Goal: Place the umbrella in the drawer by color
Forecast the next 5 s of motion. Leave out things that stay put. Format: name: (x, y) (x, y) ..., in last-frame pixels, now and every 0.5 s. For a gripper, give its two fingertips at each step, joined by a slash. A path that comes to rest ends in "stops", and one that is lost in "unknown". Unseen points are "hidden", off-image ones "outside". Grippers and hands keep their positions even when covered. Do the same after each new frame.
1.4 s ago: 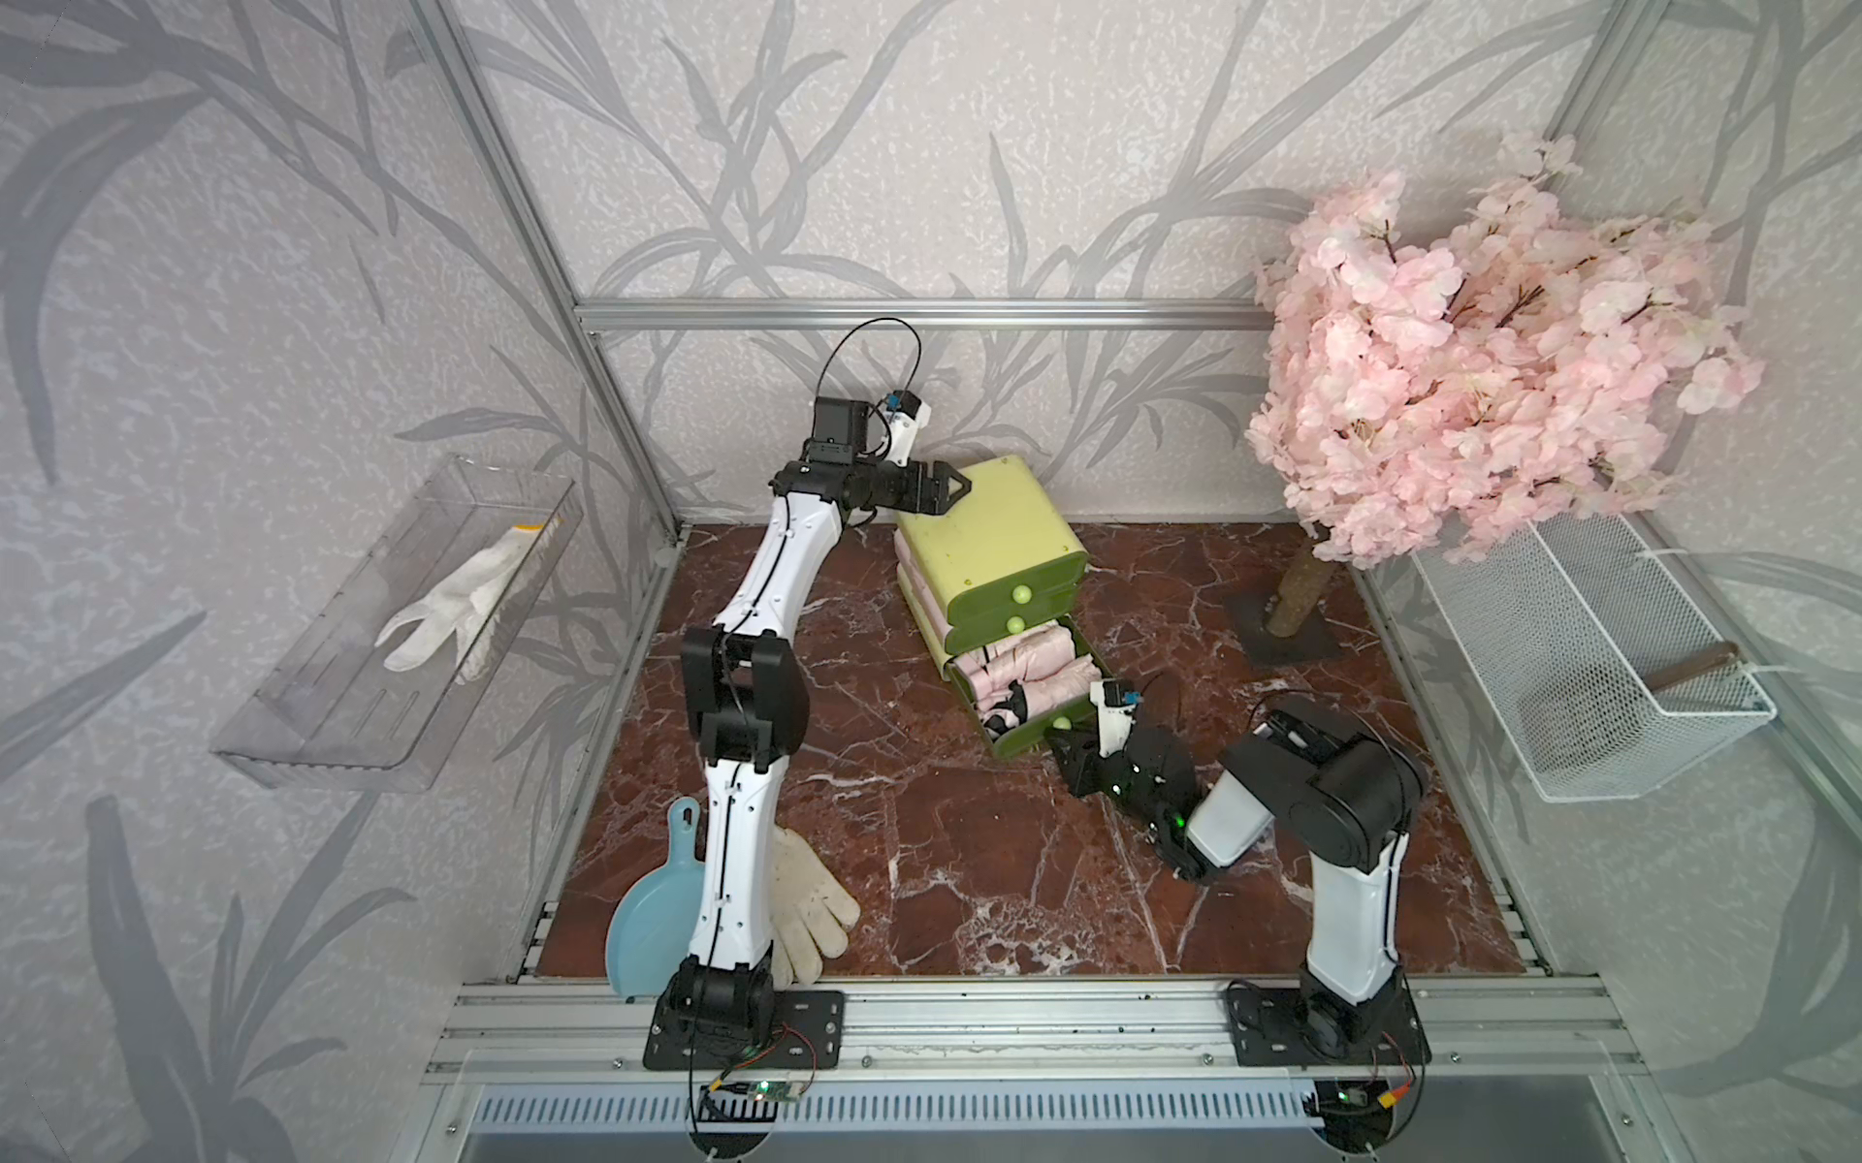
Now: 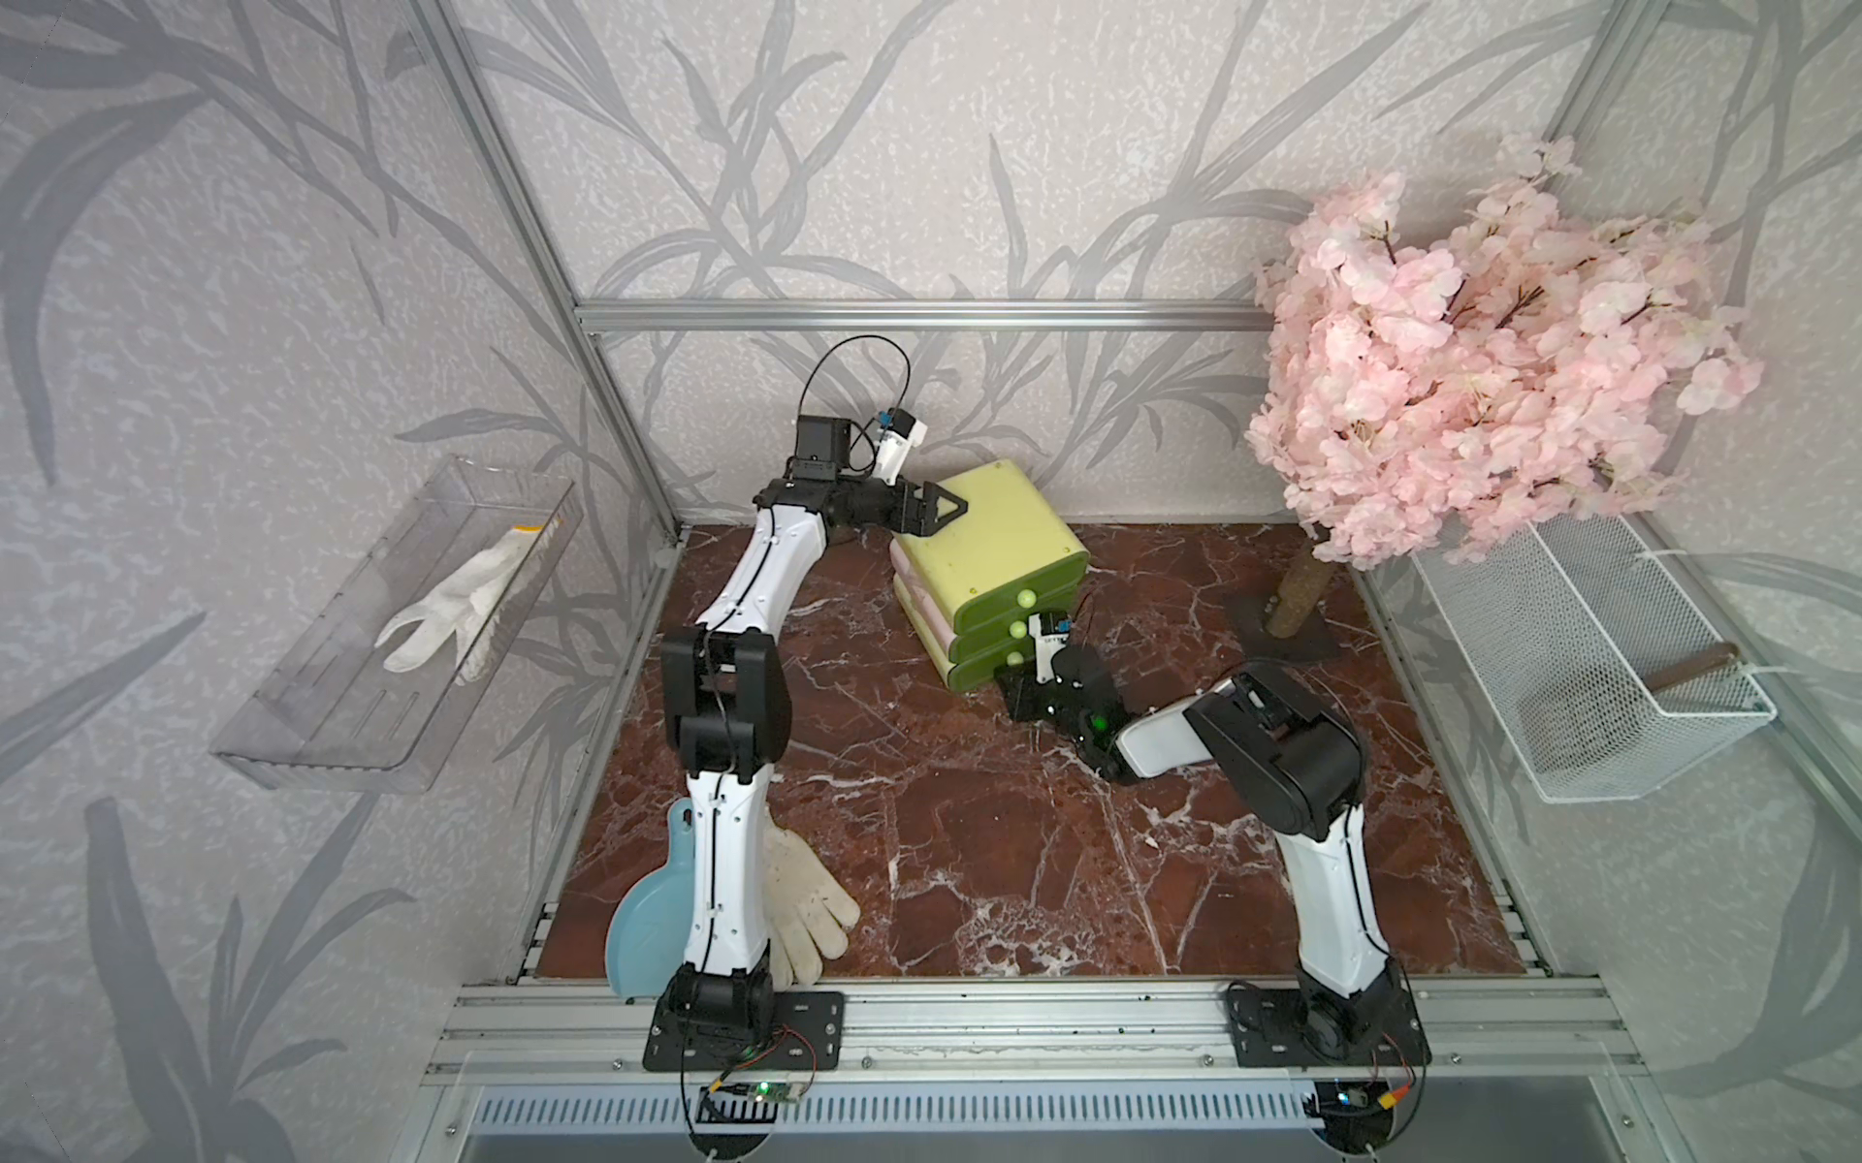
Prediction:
green drawer cabinet: (989, 576) (1007, 592) (1021, 602) (1020, 603) (1019, 605) (1000, 621) stops
green drawer: (989, 631) (1002, 648) (1013, 660) (1014, 661) (1015, 663) (999, 675) stops
robot's left gripper: (936, 501)/(971, 512) (964, 535)/(1002, 545) (926, 524)/(981, 519) (900, 585)/(964, 574) (936, 601)/(997, 590) (916, 591)/(979, 580) (904, 590)/(971, 583) (857, 654)/(924, 647) (834, 679)/(902, 671) (796, 704)/(868, 691) (766, 734)/(840, 719)
robot's right gripper: (992, 671)/(1008, 669) (965, 717)/(985, 710) (1097, 652)/(1152, 640) (1093, 537)/(1154, 528) (1044, 569)/(1095, 564) (1021, 632)/(1078, 620) (1101, 701)/(1167, 677) (1063, 756)/(1125, 744) (1037, 713)/(1096, 715) (1081, 701)/(1149, 693) (1211, 712)/(1290, 707)

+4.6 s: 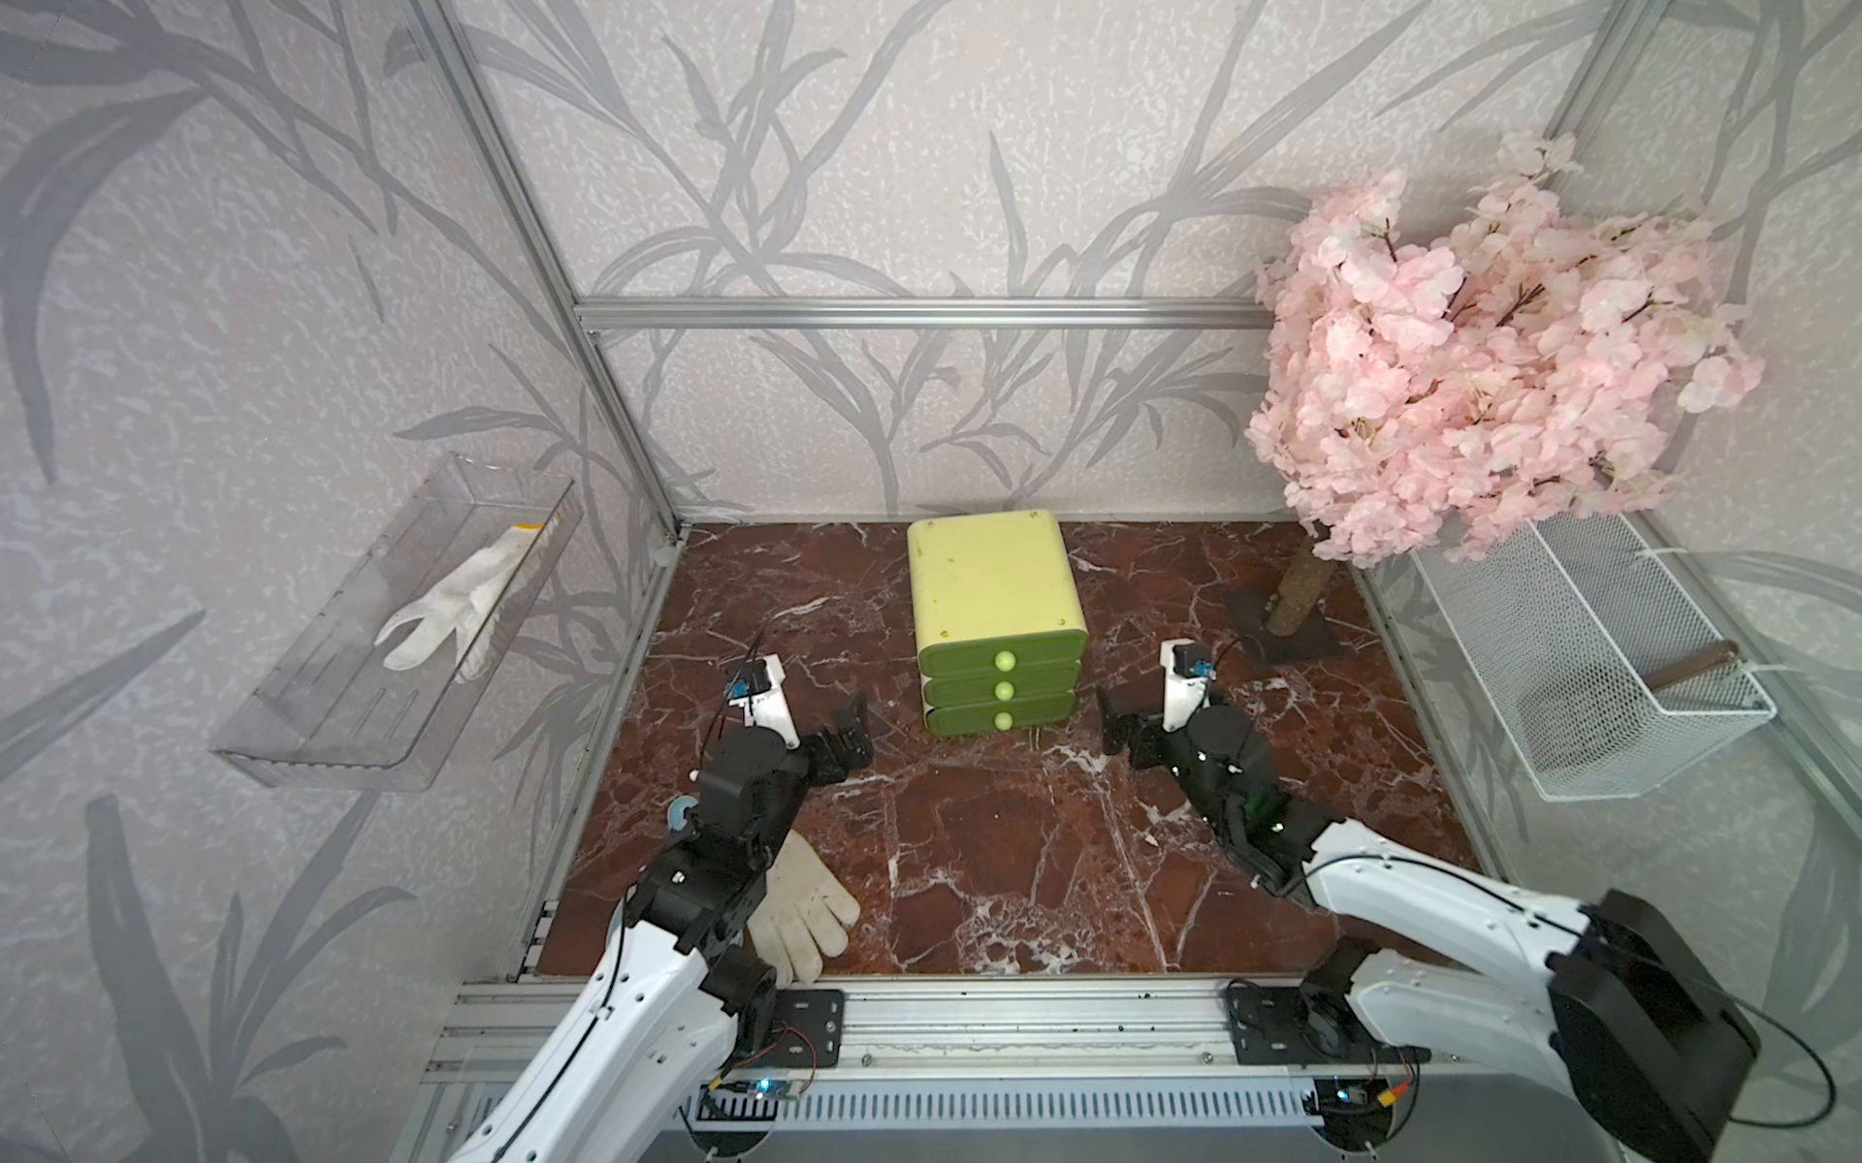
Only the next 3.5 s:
robot's left gripper: (788, 710)/(861, 697) (762, 733)/(835, 717) (748, 736)/(823, 717) (670, 730)/(747, 691) (709, 689)/(782, 671) (730, 683)/(801, 673) stops
robot's right gripper: (1102, 690)/(1175, 680) (1223, 715)/(1302, 716) (1221, 709)/(1293, 711) (1222, 664)/(1292, 666) stops

